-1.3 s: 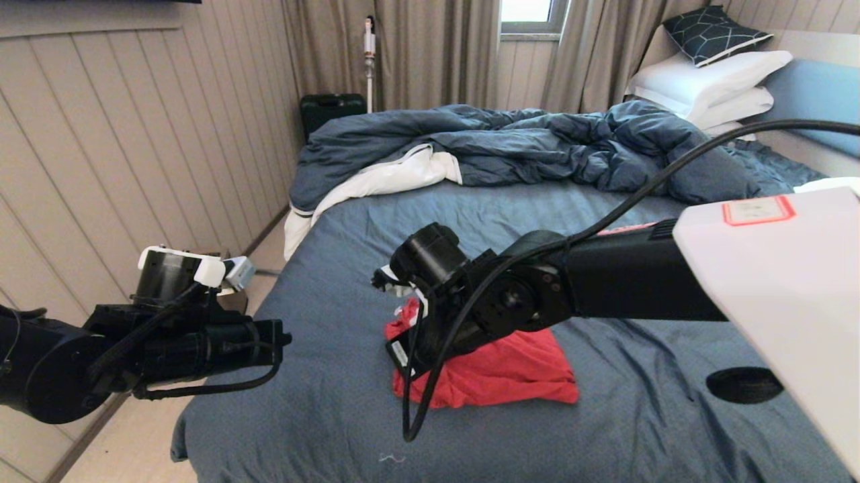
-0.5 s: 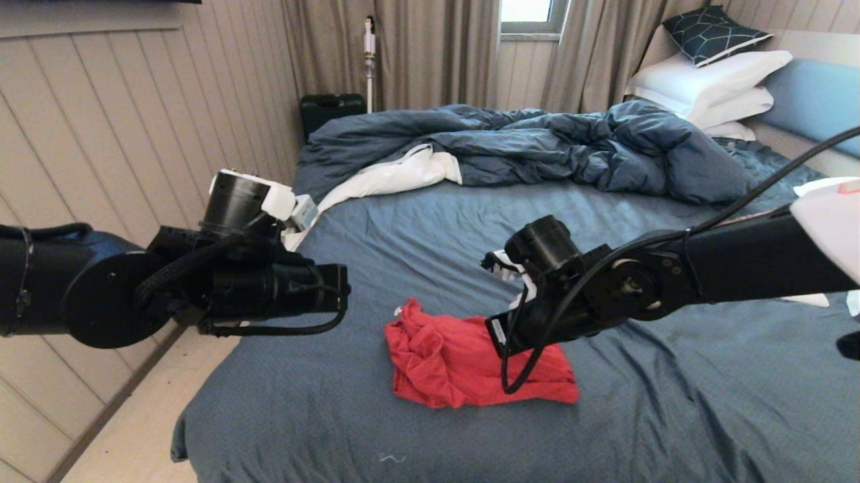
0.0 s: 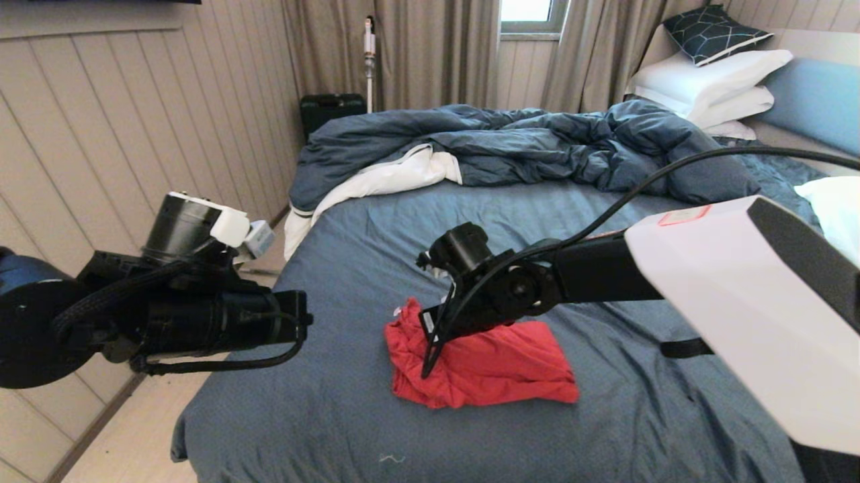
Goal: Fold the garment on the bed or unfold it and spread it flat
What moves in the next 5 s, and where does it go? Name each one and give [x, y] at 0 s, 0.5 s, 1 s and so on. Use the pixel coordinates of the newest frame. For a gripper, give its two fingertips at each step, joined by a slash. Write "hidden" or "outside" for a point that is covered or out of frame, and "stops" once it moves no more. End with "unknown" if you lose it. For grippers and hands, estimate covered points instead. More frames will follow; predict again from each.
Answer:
robot's left gripper: [304, 319]/[305, 319] [277, 330]/[279, 330] [246, 321]/[247, 321] [88, 362]/[90, 362] outside outside outside [5, 477]/[8, 477] outside outside outside
robot's right gripper: [436, 328]/[437, 327] [406, 349]/[408, 348] [433, 303]/[435, 302] [666, 233]/[669, 232] outside outside outside outside outside outside outside

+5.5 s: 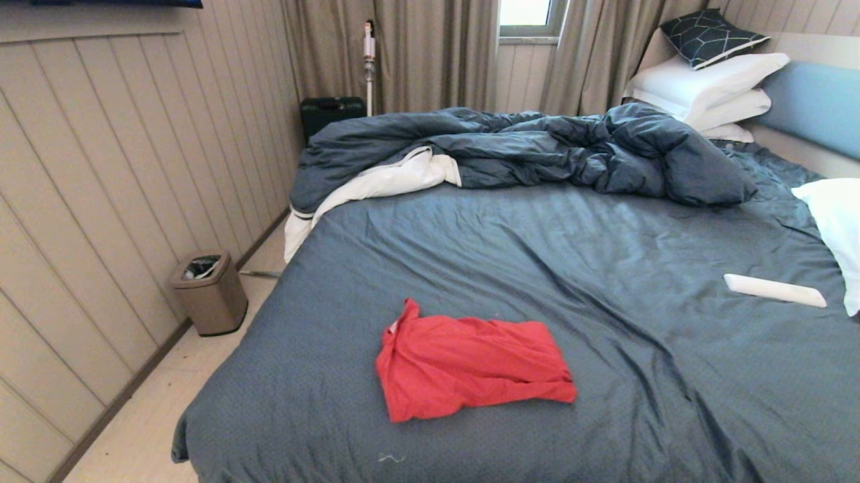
robot's right gripper: outside outside outside outside [754, 234]/[757, 234] [530, 280]/[532, 279] [420, 345]/[442, 330] [390, 361]/[433, 329] [378, 375]/[425, 338] [391, 372]/[417, 351] [408, 347]/[410, 346]

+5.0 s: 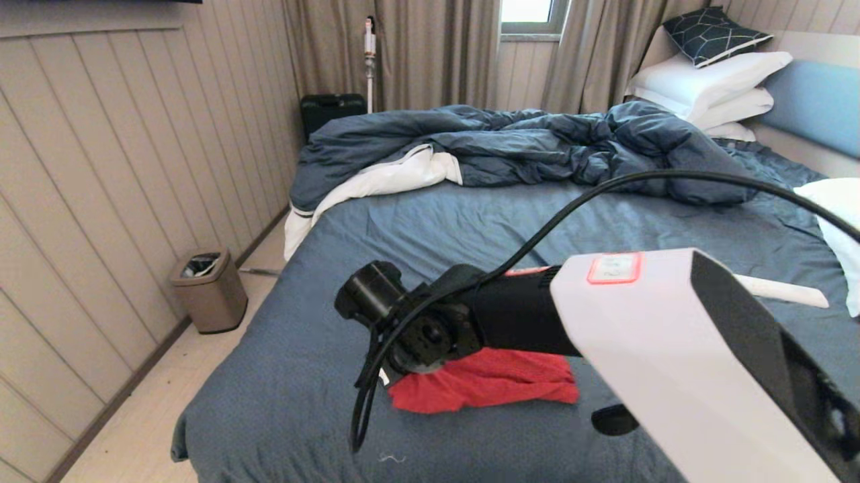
red garment: [473, 360] [477, 343] [558, 343] [570, 348] [582, 352] [594, 356] stops
robot's right gripper: [408, 347]/[410, 346] [517, 258]/[519, 257] [697, 245]/[699, 245] [767, 273]/[769, 273] [781, 310]/[787, 311] [755, 303]/[802, 309] [657, 301]/[714, 302] [566, 342]/[625, 326] [551, 347]/[609, 331] [560, 351]/[597, 340] [587, 338]/[588, 337]

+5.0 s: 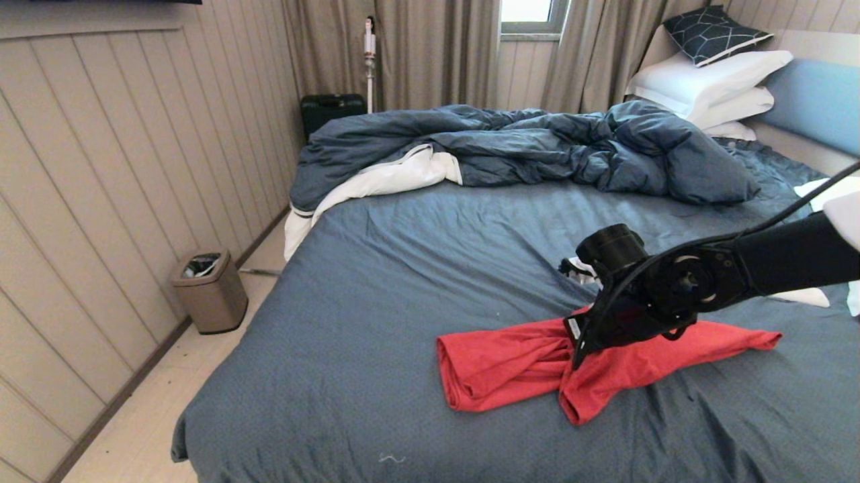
red garment: [594, 356] [595, 345] [609, 331] [618, 329] [624, 333] [617, 339] stops
robot's left gripper: outside outside outside outside outside outside outside [93, 357]/[95, 357] [356, 317]/[385, 330] [458, 297]/[509, 322] [467, 304]/[520, 327]
robot's right gripper: [587, 338]/[588, 337] [632, 267]/[634, 267] [695, 216]/[697, 216] [724, 217]/[726, 217] [680, 236]/[695, 236] [664, 232]/[708, 232] [682, 244]/[704, 245] [694, 257]/[696, 257] [692, 249]/[694, 249] [699, 248]/[701, 249] [701, 253]/[703, 254]

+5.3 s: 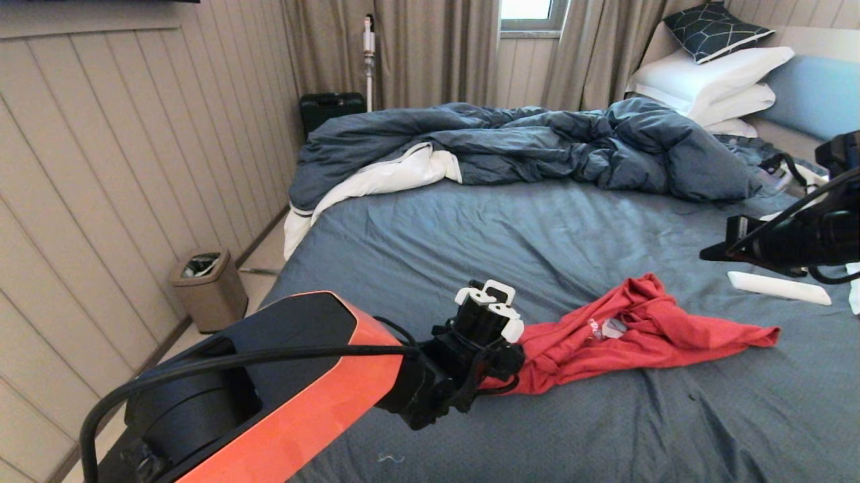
red garment: [617, 339] [617, 339] [617, 339] [614, 337] [600, 326] [570, 303] [521, 292] [497, 293] stops
robot's left gripper: [463, 319]/[516, 343] [473, 319]/[529, 346] [489, 330]/[519, 344] [509, 337]/[510, 338] [475, 254]/[476, 254] [421, 237]/[422, 237] [367, 224]/[368, 224] [343, 225]/[344, 225] [330, 217]/[358, 222] [361, 248]/[401, 258] [370, 270]/[417, 279]
robot's right gripper: [701, 255]/[702, 255] [698, 256]/[699, 257] [697, 258]/[698, 258] [696, 259]/[697, 260] [693, 262]/[695, 263] [692, 265]/[694, 266] [688, 267]/[690, 267] stops

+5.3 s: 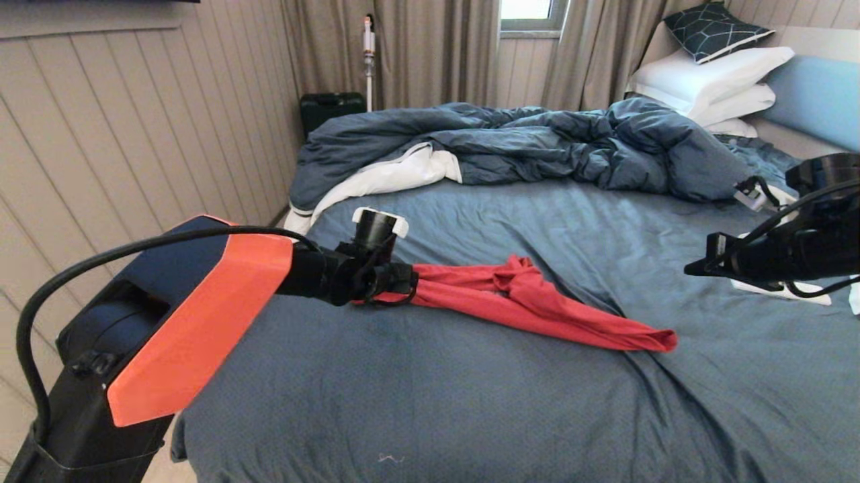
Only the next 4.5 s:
robot's left gripper: [365, 269]/[413, 275] [356, 283]/[404, 280] [366, 280]/[413, 273] [377, 282]/[424, 276] [392, 282]/[419, 280] [406, 284]/[407, 284] [387, 264]/[388, 264] [382, 276]/[384, 276] [353, 290]/[386, 290] [338, 289]/[380, 286]

